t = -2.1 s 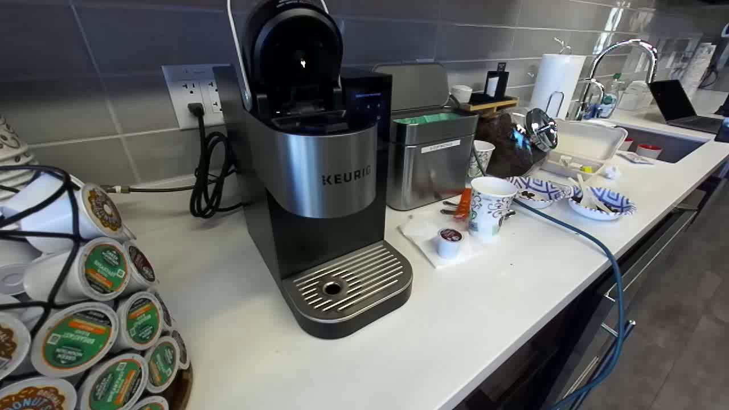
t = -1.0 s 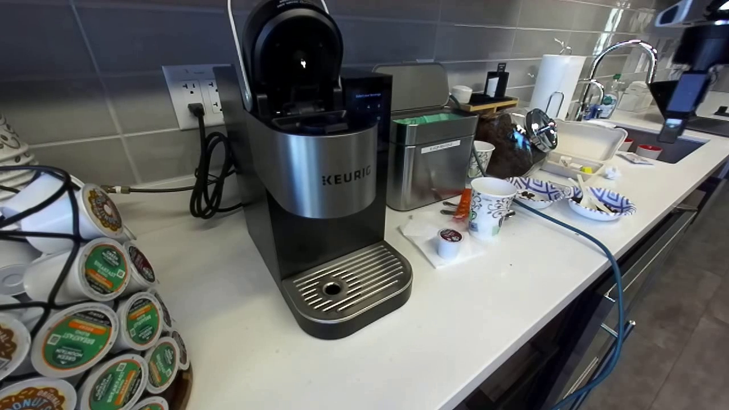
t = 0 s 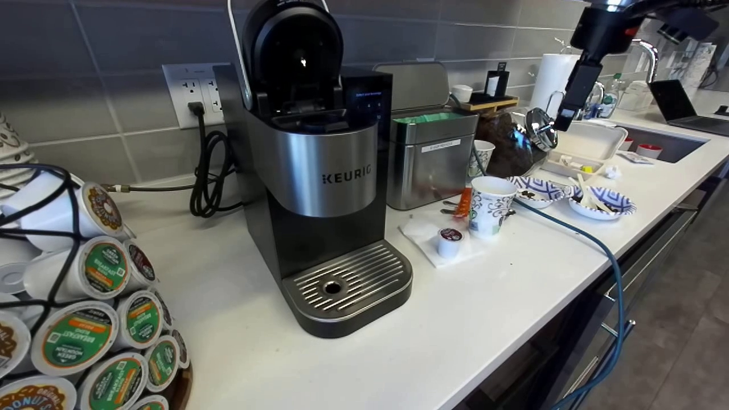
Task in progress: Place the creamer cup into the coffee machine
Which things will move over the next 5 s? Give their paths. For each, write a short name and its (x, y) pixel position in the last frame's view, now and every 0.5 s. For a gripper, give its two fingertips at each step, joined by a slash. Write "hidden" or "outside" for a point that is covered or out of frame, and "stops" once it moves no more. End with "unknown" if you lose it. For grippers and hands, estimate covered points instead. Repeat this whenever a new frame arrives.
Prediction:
small white creamer cup with dark red lid: (450, 243) (450, 243) (450, 243) (450, 243) (450, 243) (450, 243) (449, 240) (460, 210) (479, 162) (488, 119) (465, 90)
gripper: (564, 112)/(560, 129) (486, 145)/(478, 165) (462, 192)/(461, 214) (456, 201)/(456, 223) (452, 221)/(449, 248) (452, 223)/(447, 248) (451, 227)/(448, 242) (455, 194)/(453, 210) (480, 145)/(487, 167) (501, 98)/(513, 125) (461, 15)/(481, 49)

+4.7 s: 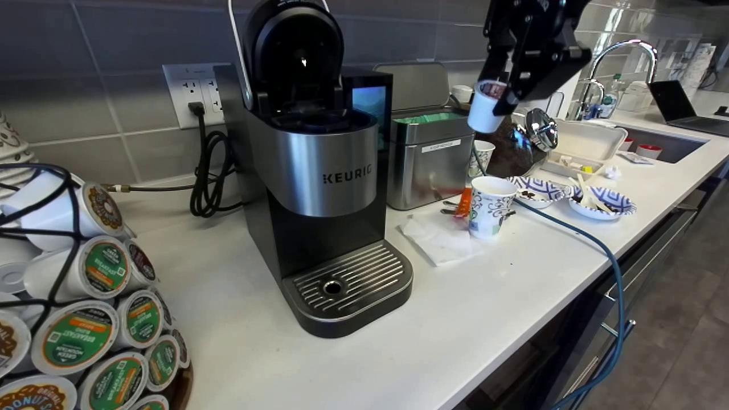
small white creamer cup with dark red lid: (487, 106) (444, 76) (401, 46) (360, 28) (328, 44) (317, 71) (329, 82) (335, 86) (325, 89) (320, 95) (323, 109)
gripper: (487, 81)/(501, 109) outside outside outside/(379, 25) (318, 8)/(345, 44) (305, 44)/(330, 77) (319, 58)/(344, 88) (327, 57)/(352, 86) (316, 59)/(341, 89) (310, 66)/(334, 96) (319, 72)/(344, 100)

